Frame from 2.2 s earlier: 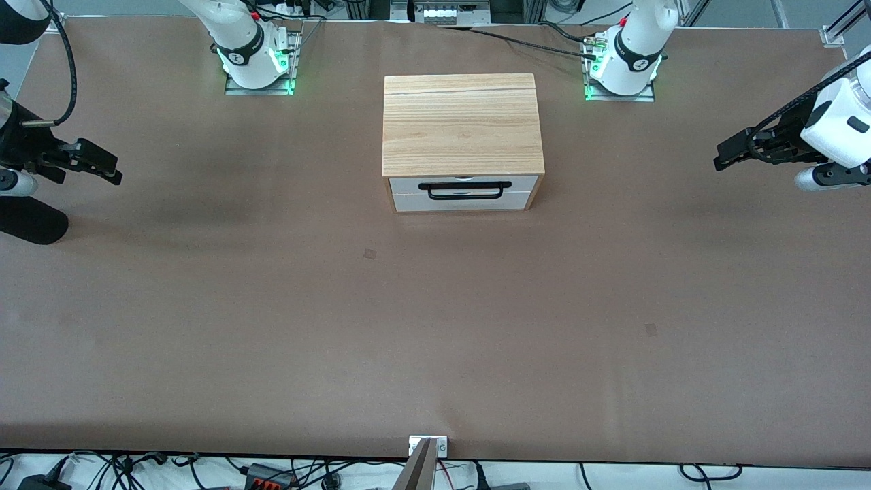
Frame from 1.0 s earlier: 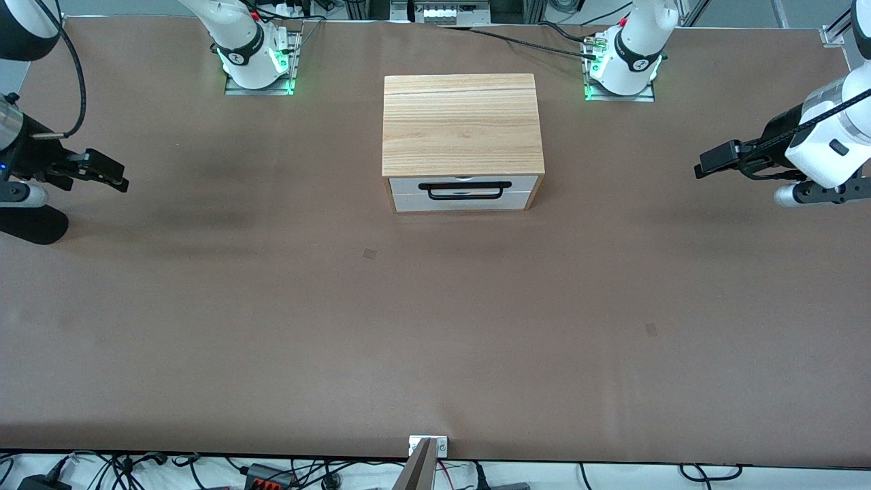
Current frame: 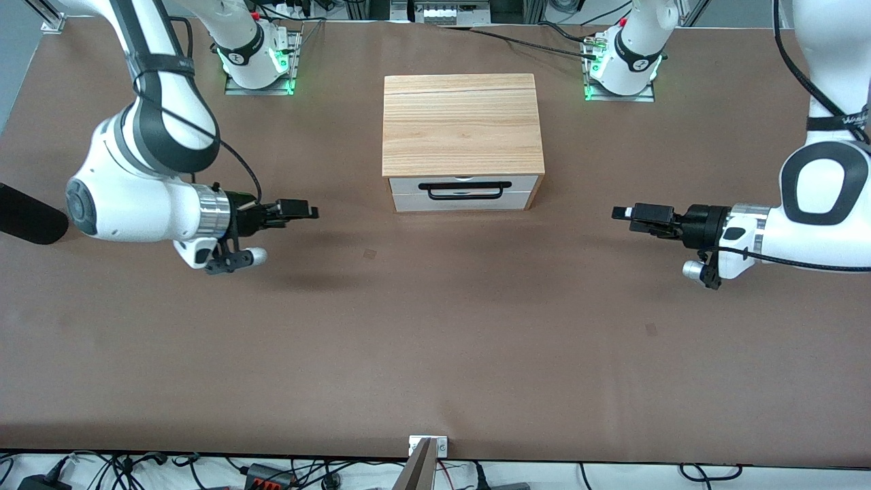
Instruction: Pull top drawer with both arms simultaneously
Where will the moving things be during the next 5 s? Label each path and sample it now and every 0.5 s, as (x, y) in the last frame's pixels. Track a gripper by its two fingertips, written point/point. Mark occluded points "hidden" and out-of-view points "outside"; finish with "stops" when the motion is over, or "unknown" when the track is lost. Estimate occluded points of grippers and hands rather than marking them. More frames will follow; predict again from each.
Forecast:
wooden top drawer with white front and black handle: (463, 144) (463, 144) (463, 144) (463, 144) (463, 144) (463, 144) (463, 144) (463, 148) (463, 157) (463, 180) (461, 189)
robot's left gripper: (613, 212)/(629, 224) (584, 208)/(584, 223) (565, 202)/(556, 218) (529, 195)/(521, 212) (507, 192)/(499, 208) (497, 193)/(491, 204) (492, 195)/(489, 201) (492, 199)/(490, 203) (492, 215)/(491, 219) (496, 240)/(495, 244) (513, 261)/(513, 264)
robot's right gripper: (283, 223)/(314, 213) (356, 235)/(368, 221) (410, 225)/(410, 207) (447, 200)/(444, 182) (450, 198)/(449, 188) (450, 198)/(449, 189) (450, 194)/(450, 190) (450, 197)/(450, 193) (450, 212)/(450, 209) (451, 235)/(451, 231) (443, 250)/(443, 246)

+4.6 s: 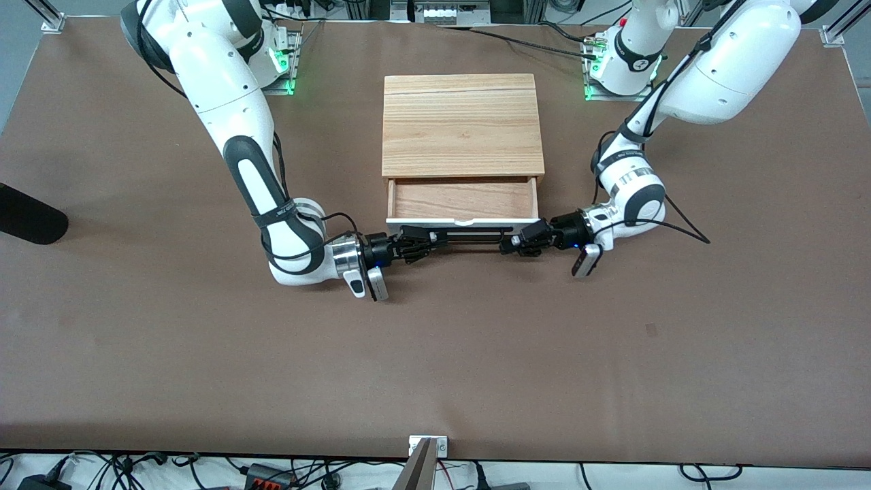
robot's left gripper: (500, 246)/(499, 250) (513, 261)/(512, 264) (517, 259)/(515, 270) (551, 270)/(550, 286) (623, 256)/(637, 275) (737, 219)/(777, 241) (776, 184)/(831, 197) (736, 174)/(791, 174) (731, 163)/(786, 163) (719, 154)/(776, 158) (723, 151)/(779, 155)
robot's right gripper: (449, 239)/(449, 235) (443, 250)/(443, 247) (435, 264)/(437, 251) (429, 270)/(432, 250) (394, 283)/(408, 263) (333, 272)/(361, 252) (243, 248)/(281, 235) (146, 230)/(193, 232) (67, 223)/(120, 229) (45, 207)/(99, 211) (70, 178)/(120, 181)

